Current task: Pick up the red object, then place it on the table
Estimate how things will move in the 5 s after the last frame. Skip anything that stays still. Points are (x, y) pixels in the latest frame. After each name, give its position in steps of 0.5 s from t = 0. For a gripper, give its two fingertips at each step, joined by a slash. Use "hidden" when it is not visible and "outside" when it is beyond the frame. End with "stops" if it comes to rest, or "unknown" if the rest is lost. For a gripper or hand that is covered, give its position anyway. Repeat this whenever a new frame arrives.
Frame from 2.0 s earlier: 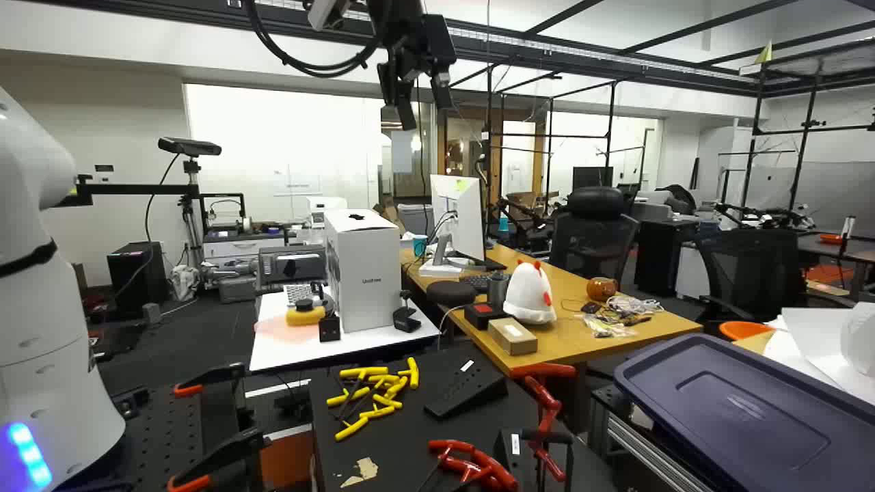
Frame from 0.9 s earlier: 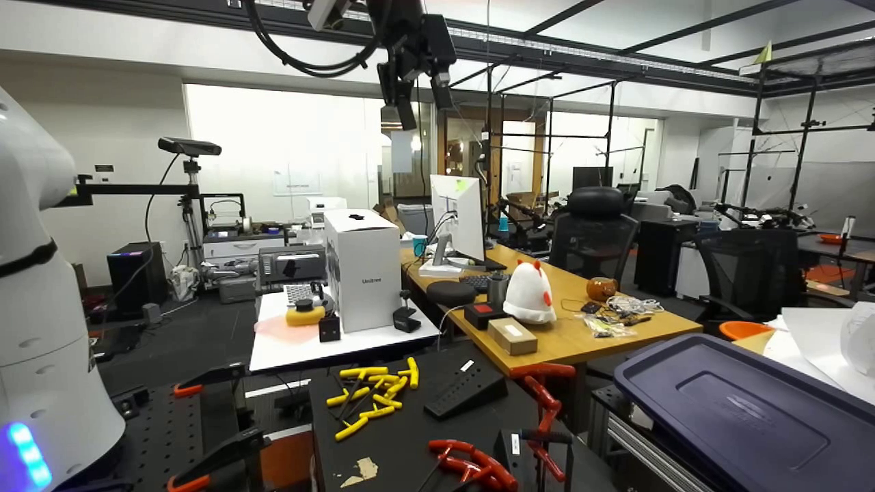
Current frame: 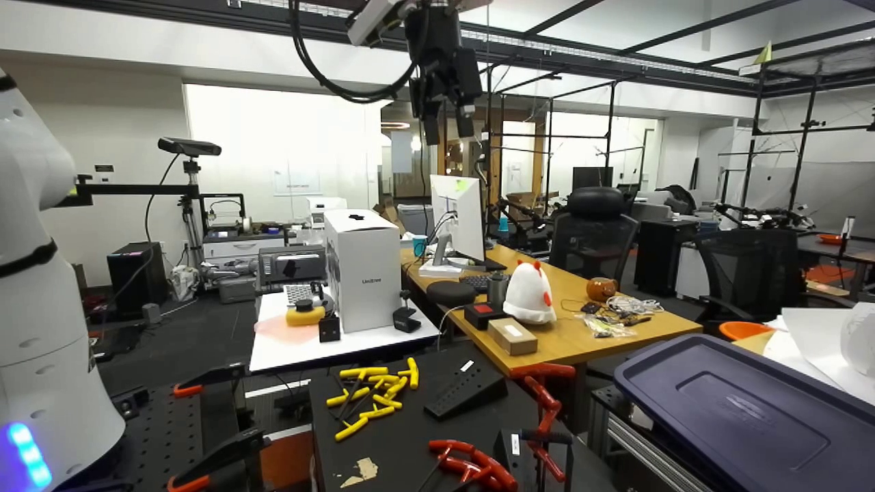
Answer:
gripper: (467, 136)/(435, 144) (490, 165)/(461, 165) (508, 194)/(484, 189) (523, 222)/(503, 213) (532, 258)/(515, 244) (535, 288)/(519, 270) (532, 331)/(519, 307) (530, 351)/(517, 325) (536, 363)/(523, 336) (543, 374)/(529, 346) (550, 386)/(538, 360)

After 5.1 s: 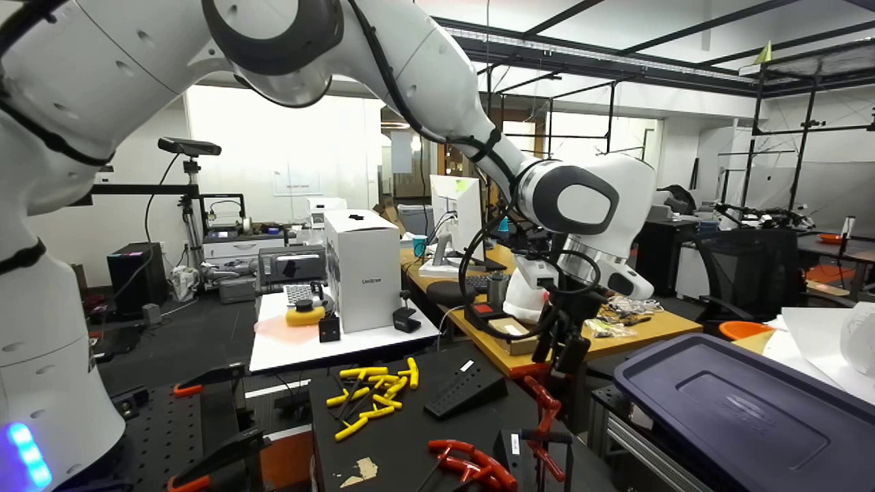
red T-handle hex key: (541, 396) (543, 395) (545, 384) (533, 367) (528, 348) (515, 308) (484, 294) (452, 300) (429, 327) (432, 338) (435, 349)
gripper: (550, 387)/(539, 363) (548, 381)/(545, 374) (548, 368)/(546, 362) (536, 347)/(534, 343) (532, 328)/(530, 323) (517, 283)/(514, 280) (490, 272)/(487, 270) (461, 277)/(457, 274) (442, 305)/(439, 303) (446, 322)/(441, 319) (454, 332)/(449, 330)

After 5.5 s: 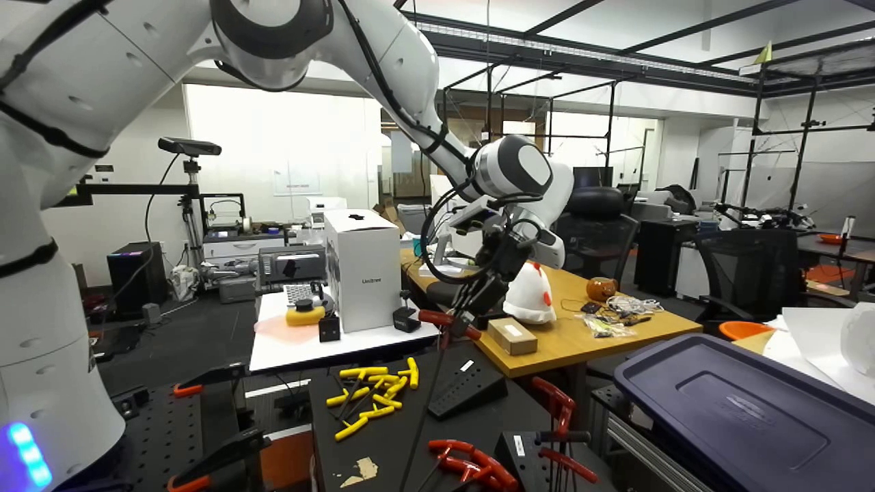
red T-handle hex key: (437, 359) (430, 357) (428, 357) (426, 357) (417, 358) (407, 362) (424, 365) (428, 368) (432, 370) (443, 455) (437, 452)
gripper: (455, 336)/(450, 335) (447, 333)/(442, 333) (445, 335)/(440, 335) (447, 334)/(442, 334) (438, 336)/(432, 336) (429, 341)/(423, 342) (443, 343)/(437, 343) (450, 344)/(444, 344) (451, 348)/(444, 348) (453, 347)/(445, 347) (452, 346)/(452, 346)

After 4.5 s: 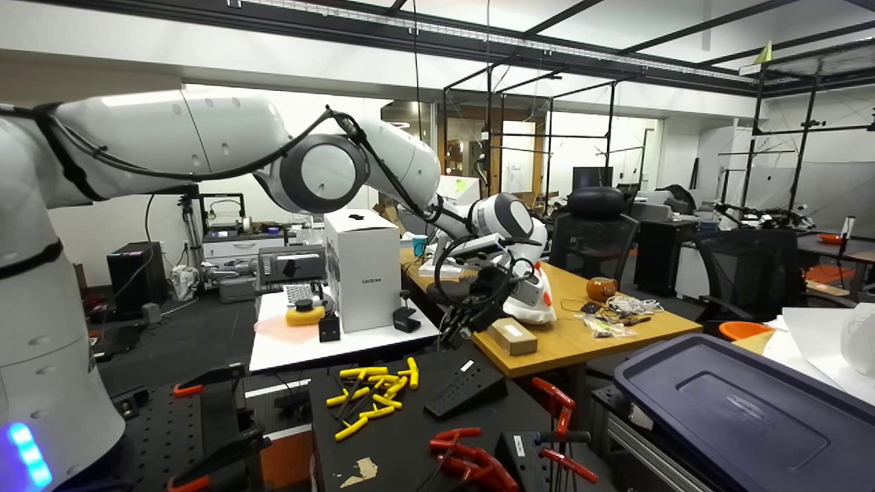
gripper: (453, 348)/(445, 347) (452, 346)/(451, 346) (473, 333)/(471, 333) (518, 302)/(498, 297) (570, 279)/(538, 274) (590, 268)/(557, 263) (584, 246)/(552, 238) (583, 221)/(552, 213) (595, 208)/(564, 199) stops

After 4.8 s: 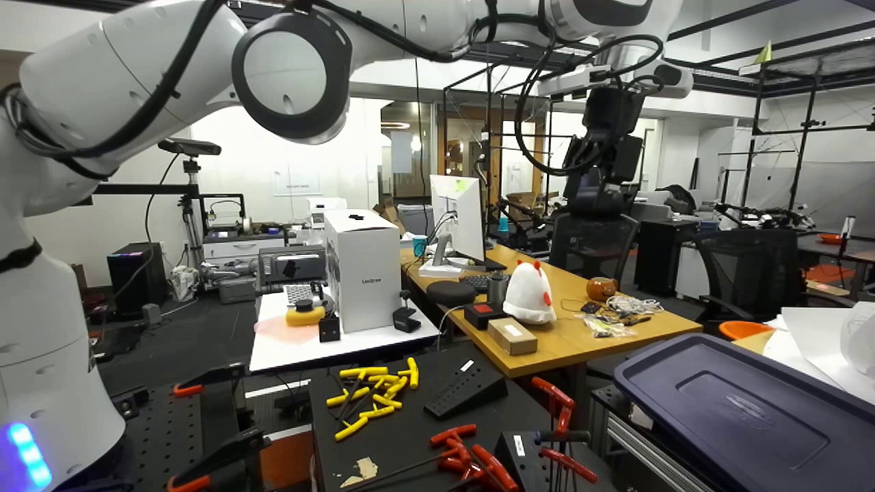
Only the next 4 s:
gripper: (601, 209)/(570, 199) (604, 210)/(572, 200) (633, 216)/(598, 205) (672, 220)/(631, 208) (668, 244)/(628, 228) (647, 249)/(609, 232) (620, 240)/(584, 224) (602, 210)/(568, 198) (615, 171)/(578, 165)

